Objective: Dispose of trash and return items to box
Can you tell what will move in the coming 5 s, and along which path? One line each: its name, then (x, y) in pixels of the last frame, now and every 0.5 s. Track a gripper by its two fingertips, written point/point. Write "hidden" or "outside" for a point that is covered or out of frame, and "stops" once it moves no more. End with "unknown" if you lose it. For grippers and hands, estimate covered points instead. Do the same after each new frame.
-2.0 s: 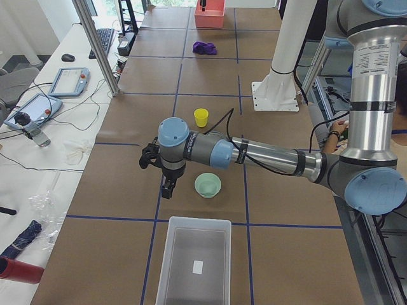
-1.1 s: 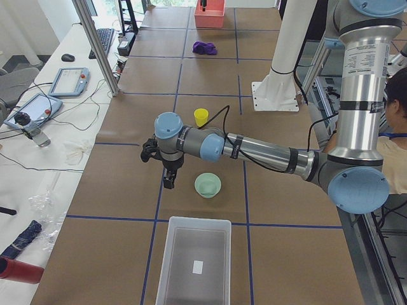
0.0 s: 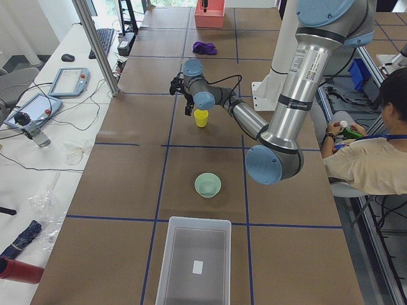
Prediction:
yellow cup: (201, 118) (201, 118) (200, 117) (197, 115) (195, 114) (190, 157) (186, 201) (184, 229) stops
robot's left gripper: (189, 116)/(194, 102) (194, 124)/(198, 111) (199, 129)/(203, 117) (202, 125)/(203, 121) (193, 121)/(193, 120) (179, 153)/(179, 152) (171, 211)/(172, 210) (179, 243)/(179, 242) (182, 239)/(183, 238) (183, 238)/(184, 235) (174, 234)/(182, 218)

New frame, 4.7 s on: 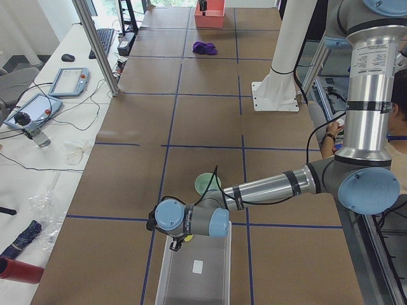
purple cloth: (204, 48) (204, 48) (204, 48) (204, 48) (204, 48) (202, 45) (199, 24) (201, 5) (209, 6) (211, 14) (211, 14)
robot's left gripper: (182, 239)/(186, 231) (168, 218)/(178, 197) (170, 185)/(179, 165) (170, 177)/(180, 159) (171, 177)/(181, 159) (173, 178)/(183, 161) (177, 181)/(186, 164) (180, 190)/(189, 173) (188, 196)/(198, 181) (195, 202)/(206, 187) (197, 206)/(207, 191)
robot's right gripper: (204, 17)/(201, 13) (204, 17)/(201, 13) (204, 18)/(201, 14) (205, 32)/(204, 29) (203, 49)/(203, 44) (200, 47)/(200, 45) (195, 20)/(196, 19) outside outside outside (198, 13)/(197, 10)

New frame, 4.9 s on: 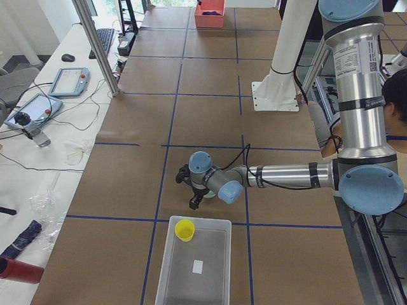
light green bowl: (208, 185) (208, 185) (206, 192) (199, 218) (191, 243) (190, 275) (187, 283) (184, 286) stops
robot's left gripper: (196, 207)/(207, 191) (199, 202)/(207, 191) (201, 192)/(202, 191) (187, 194)/(187, 193) (182, 256)/(183, 255) (180, 293)/(181, 292) (178, 292)/(179, 290) (167, 282)/(173, 270) (156, 203)/(161, 190) (170, 176)/(178, 159) (173, 172)/(182, 155)
robot's right gripper: (200, 7)/(198, 3) (198, 20)/(198, 18) (198, 22)/(198, 19) (199, 23)/(199, 20) (199, 24)/(199, 21) (200, 24)/(199, 21) (200, 24)/(200, 21) (200, 24)/(200, 21) (199, 23)/(199, 20) (200, 23)/(200, 19) (201, 17)/(200, 13)

